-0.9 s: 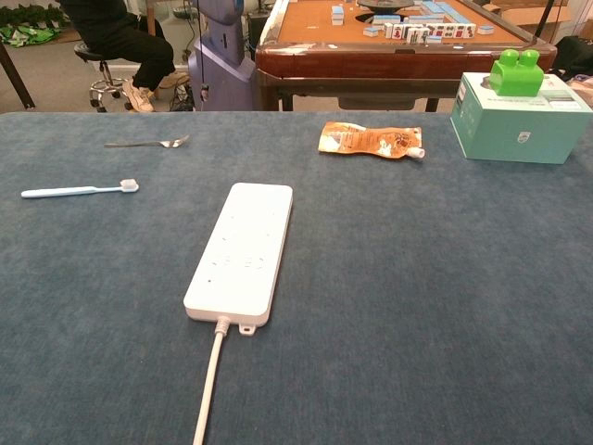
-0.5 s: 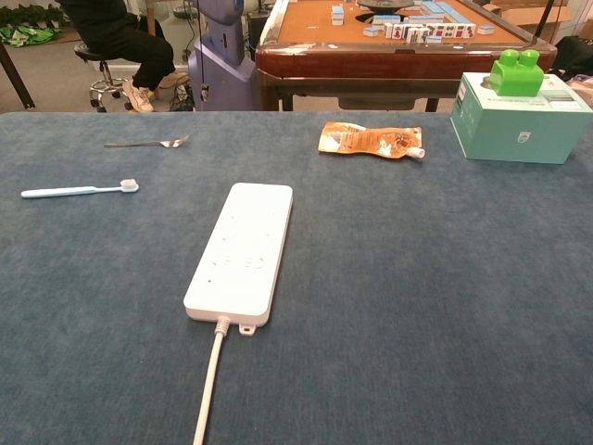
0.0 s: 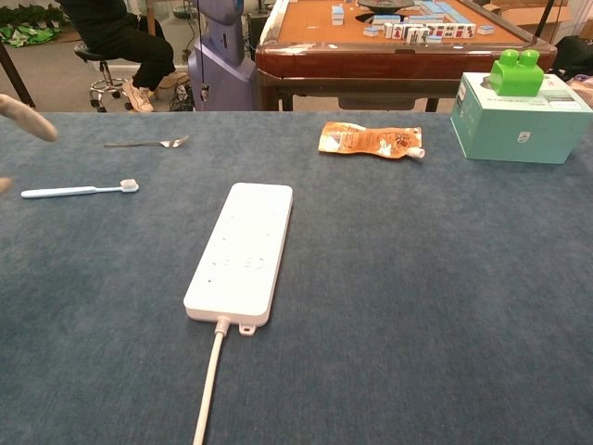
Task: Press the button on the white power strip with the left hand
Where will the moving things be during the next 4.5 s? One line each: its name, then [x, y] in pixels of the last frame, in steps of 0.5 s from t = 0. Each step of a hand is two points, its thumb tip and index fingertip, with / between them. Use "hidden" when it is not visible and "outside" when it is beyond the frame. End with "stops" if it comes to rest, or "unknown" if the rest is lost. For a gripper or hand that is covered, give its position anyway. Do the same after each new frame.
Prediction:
white five-fingered robot hand: [8, 183]/[53, 137] [117, 204]/[172, 189] [195, 227]/[255, 230] [212, 254]/[269, 256] [194, 269]/[245, 274] [188, 273]/[233, 282] [186, 277]/[234, 284] [144, 225]/[200, 226] outside outside

